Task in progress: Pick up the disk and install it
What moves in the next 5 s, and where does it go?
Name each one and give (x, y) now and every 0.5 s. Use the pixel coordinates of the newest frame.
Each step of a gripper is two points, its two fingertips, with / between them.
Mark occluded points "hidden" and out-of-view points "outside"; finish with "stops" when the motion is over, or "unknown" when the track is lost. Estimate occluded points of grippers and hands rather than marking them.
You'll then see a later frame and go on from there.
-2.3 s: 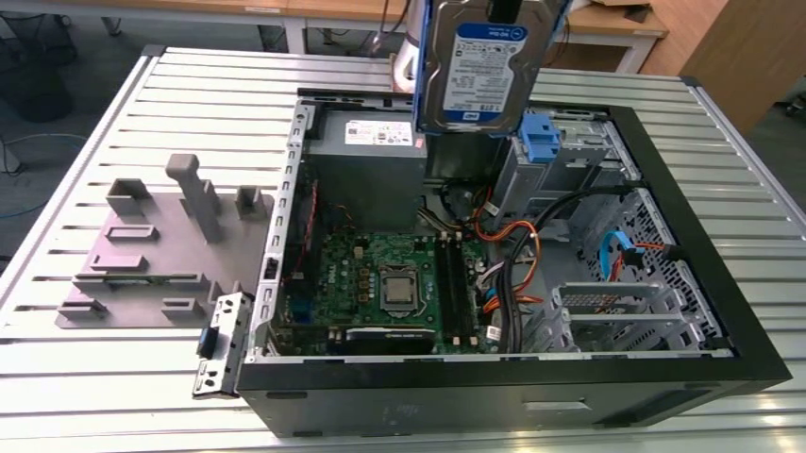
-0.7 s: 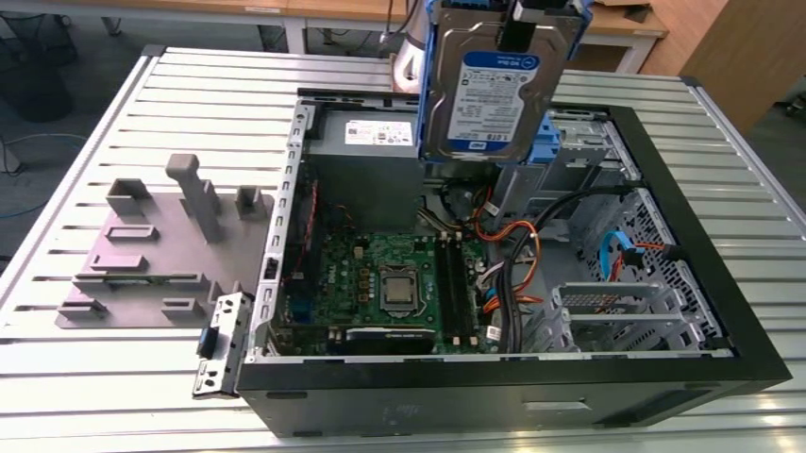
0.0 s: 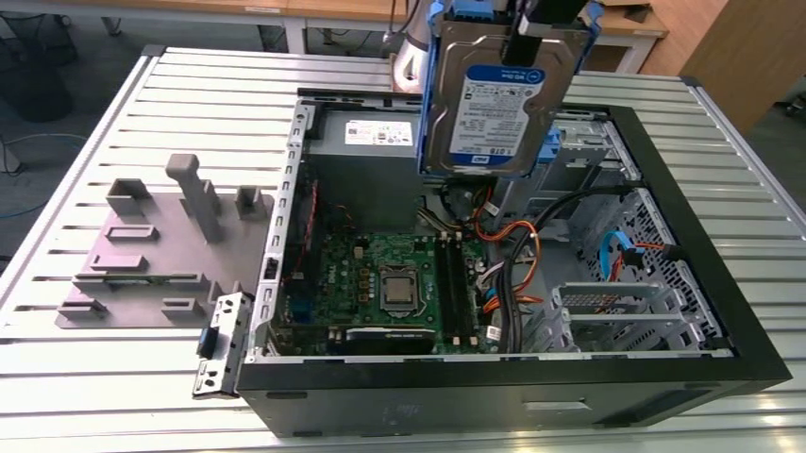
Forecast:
hard drive in blue caddy: (497, 99) (500, 110) (504, 122) (508, 133) (512, 147) (516, 161) (518, 171) (519, 181) (521, 191) (530, 200) (545, 208)
gripper: (511, 43)/(517, 62) (515, 53)/(520, 72) (518, 63)/(524, 83) (522, 74)/(528, 96) (526, 87)/(533, 110) (531, 100)/(537, 124) (533, 110)/(539, 136) (534, 120)/(540, 147) (536, 131)/(542, 158) (544, 140)/(551, 167) (563, 147)/(571, 175)

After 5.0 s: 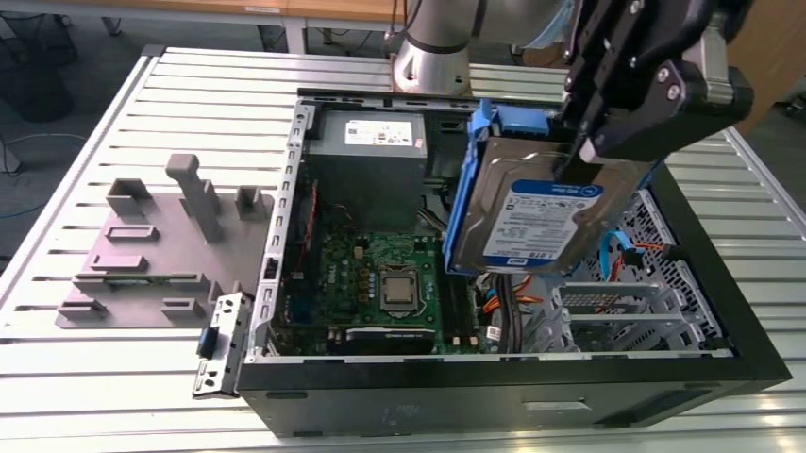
hard drive in blue caddy: (545, 208) (568, 213) (590, 218) (612, 223) (634, 228) (656, 235) (674, 241) (686, 245) (689, 248) (687, 250) (683, 254)
gripper: (563, 147)/(571, 175) (586, 155)/(596, 183) (611, 162)/(622, 190) (635, 168)/(647, 197) (659, 174)/(673, 203) (684, 180)/(699, 210) (704, 188)/(720, 217) (717, 193)/(734, 222) (719, 196)/(735, 225) (714, 201)/(730, 230) (712, 203)/(727, 232)

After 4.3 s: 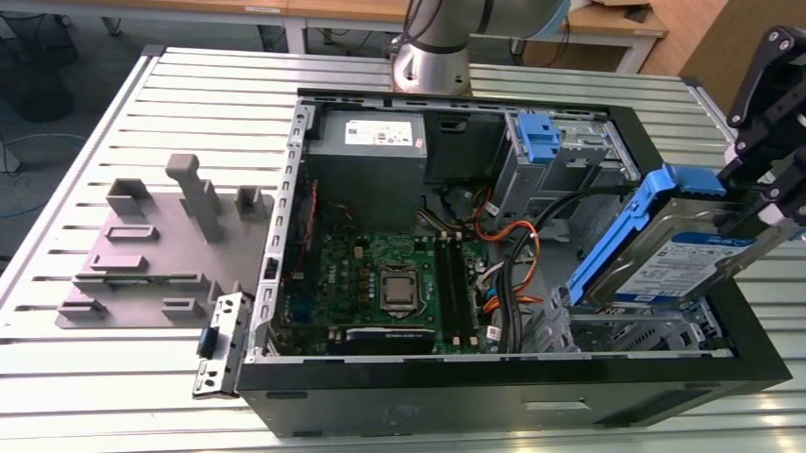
hard drive in blue caddy: (689, 249) (685, 252) (682, 254) (680, 255) (678, 255) (678, 254) (675, 256) stops
gripper: (717, 198)/(733, 227) (712, 203)/(728, 232) (710, 203)/(726, 232) (708, 204)/(724, 232) (707, 205)/(723, 233) (706, 204)/(721, 232) (703, 206)/(718, 234) stops

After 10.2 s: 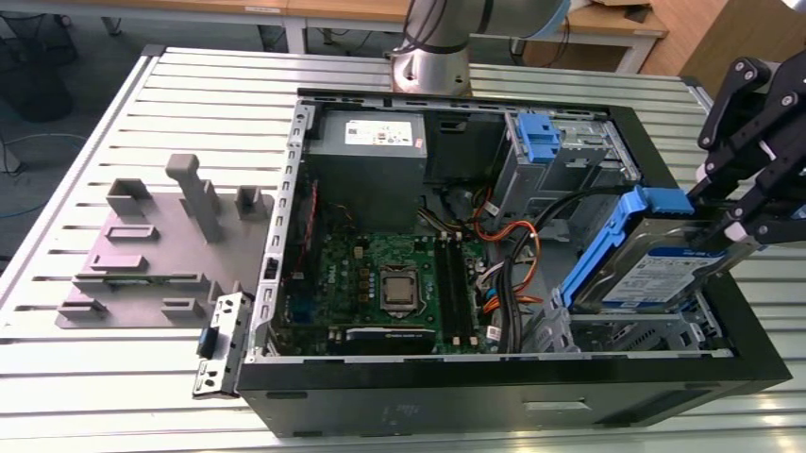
hard drive in blue caddy: (667, 260) (666, 262) (663, 265) (659, 269) (652, 274) (646, 279) (641, 284) (636, 288) (632, 292) (628, 294) (626, 297)
gripper: (690, 214)/(704, 242) (689, 215)/(703, 243) (685, 219)/(699, 247) (679, 226)/(693, 253) (673, 233)/(685, 260) (665, 241)/(677, 268) (659, 248)/(670, 275) (653, 255)/(664, 281) (647, 261)/(658, 287) (641, 268)/(651, 295) (639, 270)/(649, 296)

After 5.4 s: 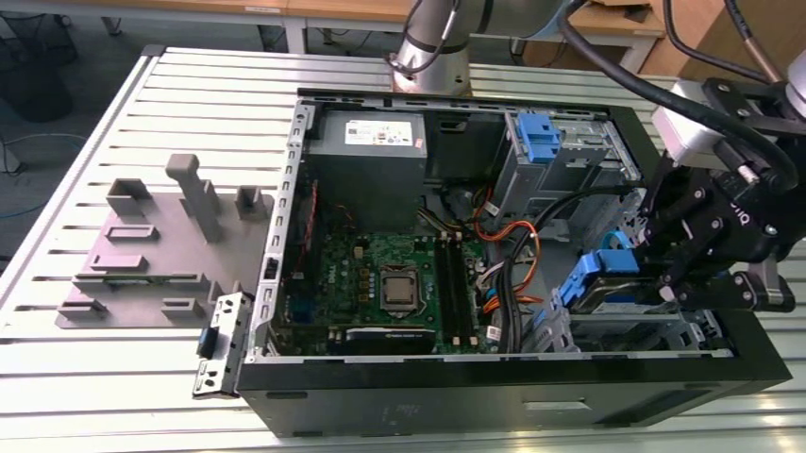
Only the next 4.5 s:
hard drive in blue caddy: (625, 298) (611, 309) (597, 320) (592, 325) stops

